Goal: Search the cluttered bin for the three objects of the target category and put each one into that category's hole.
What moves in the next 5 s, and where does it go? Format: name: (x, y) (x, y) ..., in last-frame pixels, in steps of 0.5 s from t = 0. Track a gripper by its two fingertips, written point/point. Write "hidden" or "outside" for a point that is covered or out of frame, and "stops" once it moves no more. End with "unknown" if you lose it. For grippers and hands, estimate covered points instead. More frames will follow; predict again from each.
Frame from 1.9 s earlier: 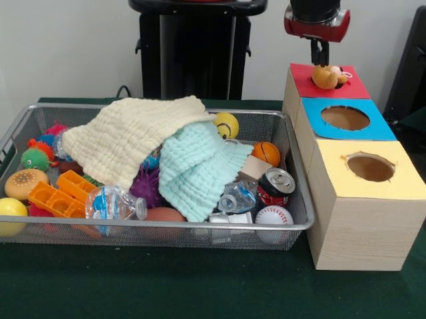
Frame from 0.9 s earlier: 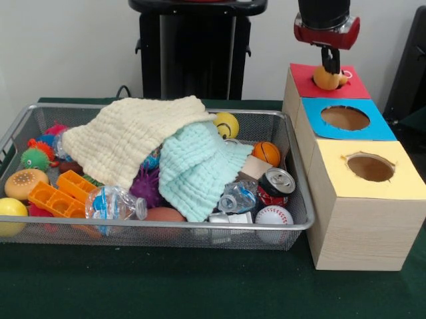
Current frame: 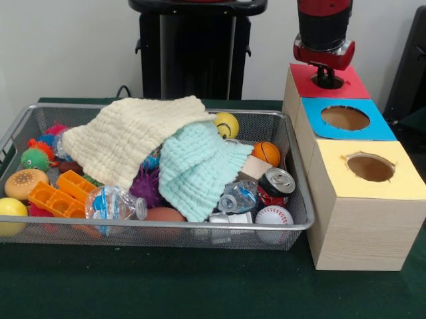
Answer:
cream cloth: (126, 136) (126, 136) (126, 136) (126, 136) (126, 136) (126, 136) (126, 136) (126, 136) (126, 136) (122, 137) (118, 138)
gripper: (323, 89)/(323, 89) (327, 84)/(327, 84) (322, 64)/(322, 64) (316, 55)/(316, 55) (311, 61)/(311, 61) (290, 67)/(282, 66) (268, 75)/(244, 70) (228, 110)/(204, 104) (199, 126)/(177, 120) (184, 131)/(162, 125) (177, 139)/(156, 133)

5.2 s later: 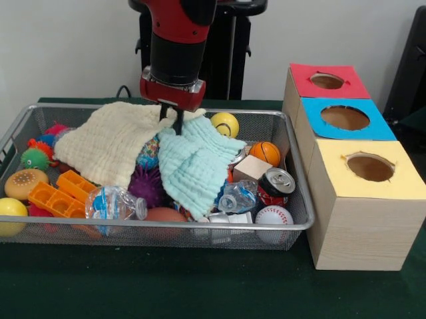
cream cloth: (117, 139) (117, 138) (120, 132) (128, 112) (131, 93) (129, 79) (121, 67) (103, 68) (82, 81) (69, 98) (66, 114)
light blue cloth: (196, 162) (196, 160) (191, 136) (186, 107) (181, 83) (174, 70) (164, 52) (142, 52) (119, 71) (106, 94) (105, 115)
gripper: (170, 137)/(163, 136) (168, 131)/(168, 131) (170, 101)/(170, 101) (169, 64)/(169, 64) (163, 41)/(163, 41) (154, 27)/(154, 27) outside outside (93, 15)/(93, 15) (82, 46)/(82, 46) (80, 69)/(80, 69)

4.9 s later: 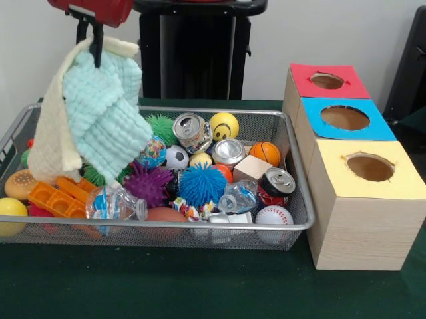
cream cloth: (69, 112) (61, 134) (60, 164) stops
light blue cloth: (106, 112) (102, 137) (104, 171) stops
gripper: (82, 65)/(82, 65) (78, 78)/(72, 76) (86, 84)/(58, 75) (88, 83)/(60, 74) (118, 57)/(88, 49) (170, 67)/(140, 62) (200, 110)/(170, 108) (220, 130)/(191, 130) (226, 147)/(198, 147) (225, 154)/(199, 155) (225, 153)/(198, 153)

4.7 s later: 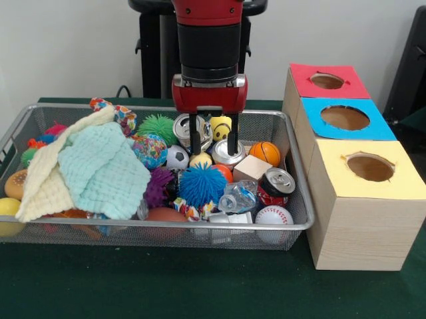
gripper: (226, 154)/(199, 154) (220, 152)/(193, 152) (208, 153)/(182, 153) (205, 156)/(179, 156) (207, 161)/(182, 161) (207, 167)/(184, 167) (199, 166)/(177, 166) (198, 166)/(175, 165) (193, 165)/(170, 164) (196, 162)/(174, 161) (205, 154)/(184, 154)

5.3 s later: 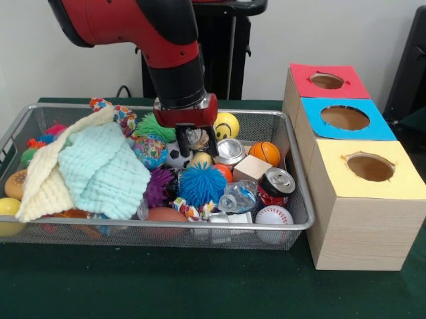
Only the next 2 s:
crushed patterned can: (194, 136) (198, 137) (196, 133) (194, 127) (193, 123)
gripper: (210, 156)/(189, 157) (218, 161)/(197, 162) (215, 158)/(193, 157) (208, 149)/(186, 147) (200, 147)/(178, 144)

